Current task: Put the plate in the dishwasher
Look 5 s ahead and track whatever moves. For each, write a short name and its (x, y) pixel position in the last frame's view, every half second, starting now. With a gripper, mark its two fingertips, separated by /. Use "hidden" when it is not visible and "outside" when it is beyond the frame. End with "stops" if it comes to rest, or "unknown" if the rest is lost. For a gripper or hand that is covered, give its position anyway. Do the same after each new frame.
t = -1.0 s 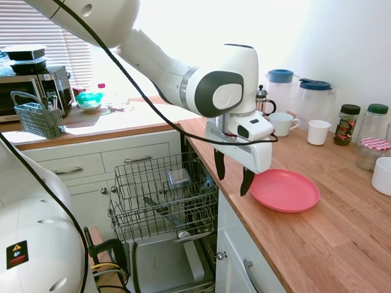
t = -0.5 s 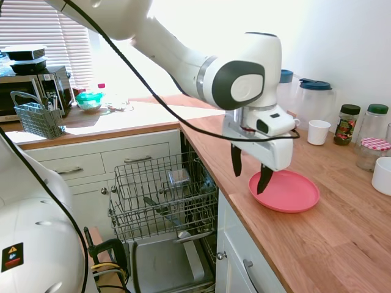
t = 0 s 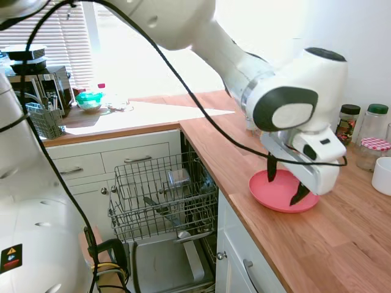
pink plastic plate: (284, 190) (284, 190) (282, 189) (280, 187) (279, 185) (266, 176) (230, 125) (197, 142) (163, 159) (140, 171) (140, 173)
robot gripper: (270, 182)/(290, 205) (279, 189)/(297, 215) (285, 194)/(297, 212) (291, 199)/(297, 209) (296, 201)/(297, 207) (286, 185)/(288, 190) (249, 116)/(252, 119) (208, 130)/(211, 132) (167, 144)/(170, 144) (141, 155)/(143, 154) (143, 158)/(146, 157)

